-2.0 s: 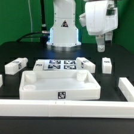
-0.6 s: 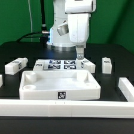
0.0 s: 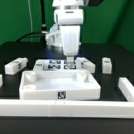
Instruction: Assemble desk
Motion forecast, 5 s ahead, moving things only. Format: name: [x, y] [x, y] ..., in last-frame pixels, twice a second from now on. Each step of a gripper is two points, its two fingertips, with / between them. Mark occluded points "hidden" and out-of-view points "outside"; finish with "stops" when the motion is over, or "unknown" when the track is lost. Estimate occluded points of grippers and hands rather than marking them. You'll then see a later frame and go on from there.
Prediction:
white square tabletop: [60, 85] [60, 85] [60, 85] [54, 83] [54, 83] [69, 87] [84, 90] [85, 91] stops
white table leg: [39, 67] [39, 67] [39, 67] [41, 63] stops
gripper: [70, 68]/[68, 63] [68, 79]/[67, 72] [68, 79]/[68, 74] [68, 77]/[68, 76] [68, 77]/[68, 76] [78, 79]/[78, 79] [95, 84]/[95, 83] [96, 85]/[96, 83] [97, 84]/[96, 76] [105, 66]/[107, 60] [104, 67]/[107, 61]

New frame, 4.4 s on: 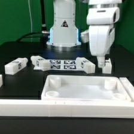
gripper: [102, 69]/[104, 62] [104, 67]/[107, 61] [101, 63]/[114, 59] [99, 64]/[117, 60] [100, 63]/[120, 62] [100, 63]/[120, 62] [101, 64]/[119, 62] [100, 63]/[119, 61] [100, 66]/[118, 65] [101, 68]/[118, 66] [106, 67]/[114, 67]

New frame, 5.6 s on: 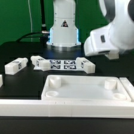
white table leg: [111, 52] [112, 50] [111, 51] [110, 52] [111, 50] [112, 49] [112, 50] [116, 53] [120, 61] [122, 66] [124, 69]
gripper: [108, 53]/[117, 52] [110, 54]/[119, 52] [108, 46]/[117, 44] [106, 47]/[116, 45] [107, 42]/[118, 41] [108, 38]/[119, 37] [108, 38]/[119, 37] [113, 42]/[124, 41] [114, 46]/[126, 45] [117, 54]/[128, 53] [119, 55]/[130, 54]

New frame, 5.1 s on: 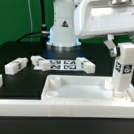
white table leg: [124, 69] [124, 74] [124, 75] stops
gripper: [119, 56]/[131, 54] [120, 60]/[131, 59] [119, 62]/[130, 60] [119, 61]/[130, 60] [112, 62]/outside [112, 50]/outside [113, 50]/outside [116, 54]/outside [114, 55]/outside [114, 57]/outside [111, 63]/outside

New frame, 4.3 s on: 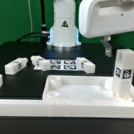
white square tabletop: [86, 91] [86, 91] [86, 91] [87, 92] [89, 92] stops
gripper: [114, 55]/outside [112, 62]/outside [116, 63]/outside [120, 62]/[131, 59] [118, 61]/[132, 60] [115, 60]/[128, 60] [117, 60]/[127, 61] [111, 61]/outside [112, 62]/outside [117, 62]/outside [119, 63]/outside

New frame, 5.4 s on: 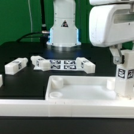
gripper: [121, 64]/outside [124, 62]/[132, 60] [120, 62]/[132, 60] [117, 62]/[130, 61] [119, 62]/[131, 62] [114, 62]/outside [113, 63]/outside [114, 63]/outside [119, 62]/outside [125, 61]/[133, 59] [125, 61]/outside

